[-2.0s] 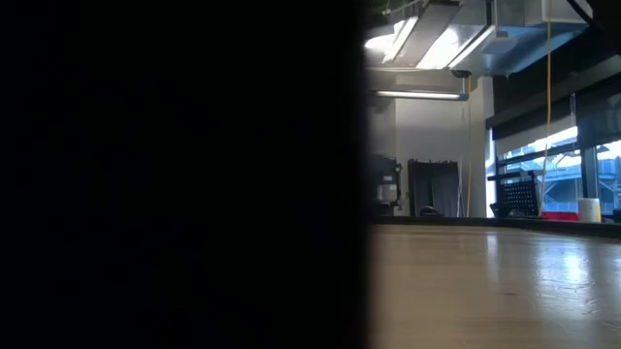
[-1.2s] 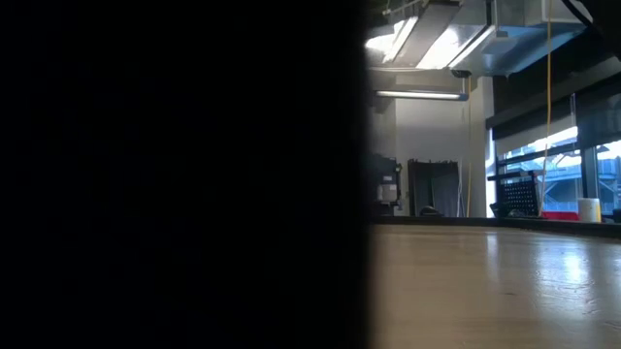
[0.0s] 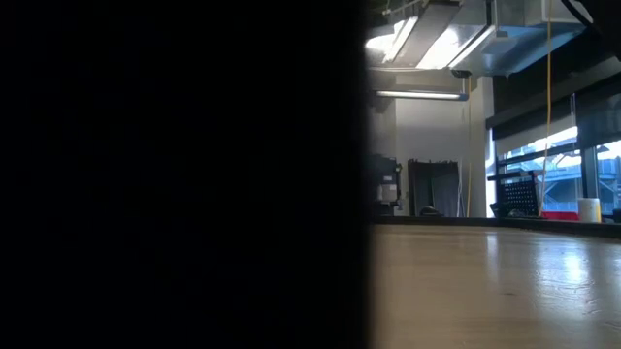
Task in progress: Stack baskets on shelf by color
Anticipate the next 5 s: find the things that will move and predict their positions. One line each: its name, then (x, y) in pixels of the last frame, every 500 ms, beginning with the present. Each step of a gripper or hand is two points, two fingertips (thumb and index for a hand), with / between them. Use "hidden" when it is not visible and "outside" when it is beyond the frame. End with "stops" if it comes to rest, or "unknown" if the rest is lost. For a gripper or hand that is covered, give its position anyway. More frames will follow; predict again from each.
black robot gripper: outside outside outside outside outside outside outside outside (507, 12)/(524, 58) (501, 41)/(512, 88) (500, 52)/(512, 96)
human hand: outside outside outside outside outside (552, 161)/(557, 167) (619, 174)/(619, 180) outside outside outside outside

